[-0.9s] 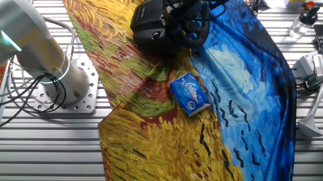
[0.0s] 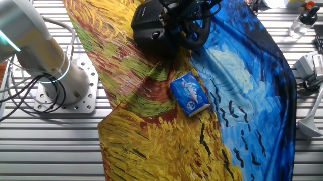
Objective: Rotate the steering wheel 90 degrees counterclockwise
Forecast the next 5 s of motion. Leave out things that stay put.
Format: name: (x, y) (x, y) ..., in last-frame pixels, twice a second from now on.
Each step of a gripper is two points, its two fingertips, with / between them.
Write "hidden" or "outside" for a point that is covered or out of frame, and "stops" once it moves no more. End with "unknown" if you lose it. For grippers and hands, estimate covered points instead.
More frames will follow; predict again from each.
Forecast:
gripper: (166, 24)/(173, 23) (165, 24)/(173, 23) (166, 24)/(173, 23) (166, 26)/(173, 23) (168, 27)/(174, 25) (169, 31)/(175, 27) (170, 33)/(176, 30) (170, 34)/(176, 30) (172, 36)/(178, 32) stops

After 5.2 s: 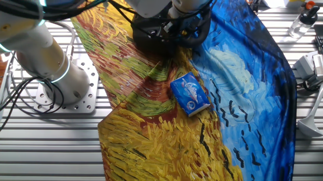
gripper: (168, 38)/(181, 28) (167, 35)/(185, 24) (172, 23)/(186, 20) (177, 14)/(178, 14) (173, 6)/(174, 6) outside outside (174, 1)/(174, 2) (173, 23)/(176, 27) (173, 48)/(177, 52) (173, 48)/(177, 52)

